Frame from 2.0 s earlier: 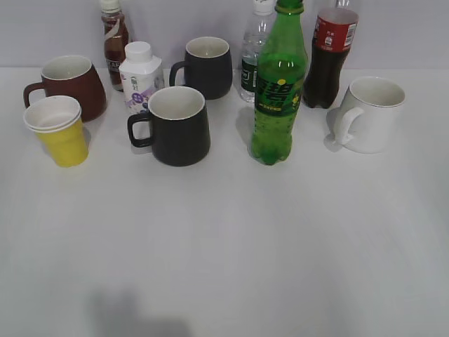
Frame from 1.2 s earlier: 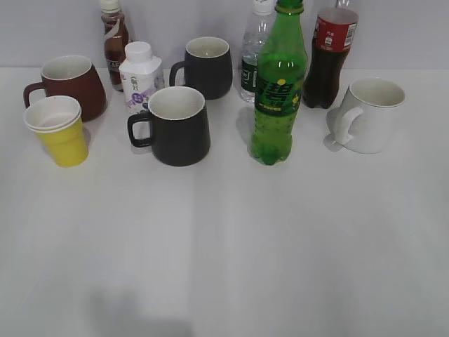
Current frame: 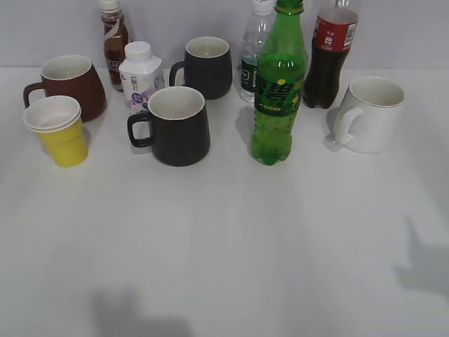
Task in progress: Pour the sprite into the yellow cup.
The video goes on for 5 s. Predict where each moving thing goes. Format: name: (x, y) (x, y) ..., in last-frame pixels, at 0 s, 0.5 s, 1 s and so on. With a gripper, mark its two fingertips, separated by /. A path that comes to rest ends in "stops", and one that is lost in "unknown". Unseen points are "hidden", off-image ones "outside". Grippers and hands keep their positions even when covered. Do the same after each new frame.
yellow paper cup: (58, 131) (58, 131) (58, 131) (58, 131) (58, 131) (64, 125) (72, 130) (80, 135) (88, 140) (128, 179) (163, 174)
green Sprite bottle: (279, 84) (279, 84) (279, 84) (279, 84) (279, 84) (279, 84) (279, 84) (279, 84) (279, 84) (278, 80) (269, 81)
robot's left gripper: outside outside outside outside/(37, 144) (42, 138)/(82, 143) (64, 125)/(96, 129) (58, 119)/(85, 123) (68, 118)/(94, 127) (113, 136)/(133, 153) (151, 178)/(169, 199) (187, 172)/(202, 194)
robot's right gripper: outside outside (421, 76)/outside (407, 74)/(445, 66) (406, 66)/(443, 59) (403, 68)/(441, 60) (346, 79)/(380, 65) (276, 114)/(312, 98) (256, 110)/(289, 98) (251, 104)/(273, 96) (250, 103)/(268, 81)

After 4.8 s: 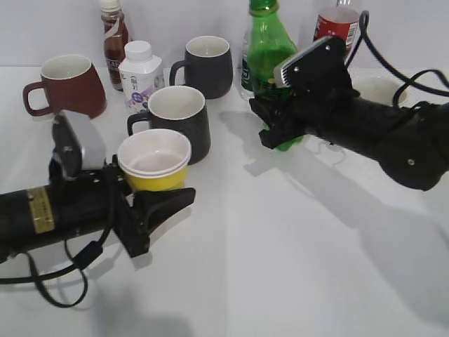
yellow paper cup: (156, 173) (176, 176) (183, 175) (189, 179) (189, 180) (190, 183) (191, 184) stops
green Sprite bottle: (275, 77) (256, 89) (257, 100) (257, 104) (255, 101) (253, 96) stops
robot's left gripper: (176, 172)/(192, 193) (196, 175)/(210, 198) (205, 169)/(218, 192) (210, 179)/(221, 205) (210, 179)/(221, 205) (211, 183)/(222, 209) (212, 185)/(222, 212) stops
robot's right gripper: (254, 101)/(275, 84) (248, 110)/(260, 83) (247, 114)/(252, 84) (250, 105)/(253, 75) (252, 99)/(254, 69) (254, 88)/(256, 58) (255, 86)/(256, 57) stops

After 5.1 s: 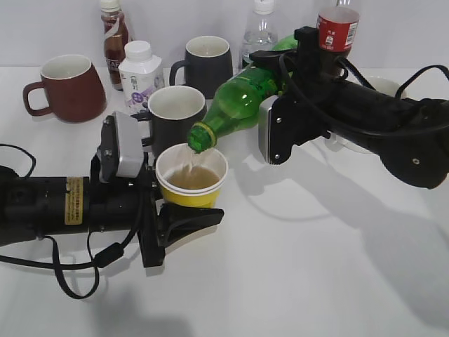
yellow paper cup: (192, 187) (186, 175) (162, 153) (95, 117) (67, 105) (76, 115) (84, 126) (85, 129) stops
green Sprite bottle: (252, 95) (255, 86) (257, 71) (277, 58) (282, 61) (282, 62) (281, 64) (276, 72) (276, 76) stops
robot's left gripper: (212, 187)/(221, 214) (208, 176)/(219, 201) (187, 154)/(199, 176) (115, 115)/(132, 128) (77, 106)/(99, 116) (89, 118)/(109, 127) (95, 122)/(121, 135) (90, 130)/(119, 144) (75, 140)/(106, 153) (37, 151)/(73, 159) (14, 174)/(47, 167)
robot's right gripper: (256, 85)/(256, 55) (254, 85)/(259, 54) (243, 92)/(260, 66) (254, 78)/(278, 65) (255, 86)/(278, 76) (256, 85)/(279, 75) (255, 85)/(279, 75) (252, 92)/(275, 81) (246, 101)/(273, 88) (255, 112)/(291, 102) (289, 154)/(324, 144)

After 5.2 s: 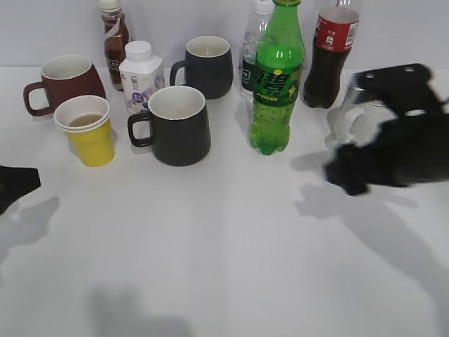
robot's left gripper: (1, 186)/(35, 177) (2, 184)/(34, 180) outside (100, 241)/(107, 236) (109, 250)/(114, 238) outside outside outside outside outside outside
robot's right gripper: (329, 172)/(368, 162) outside outside outside outside outside outside outside outside outside outside

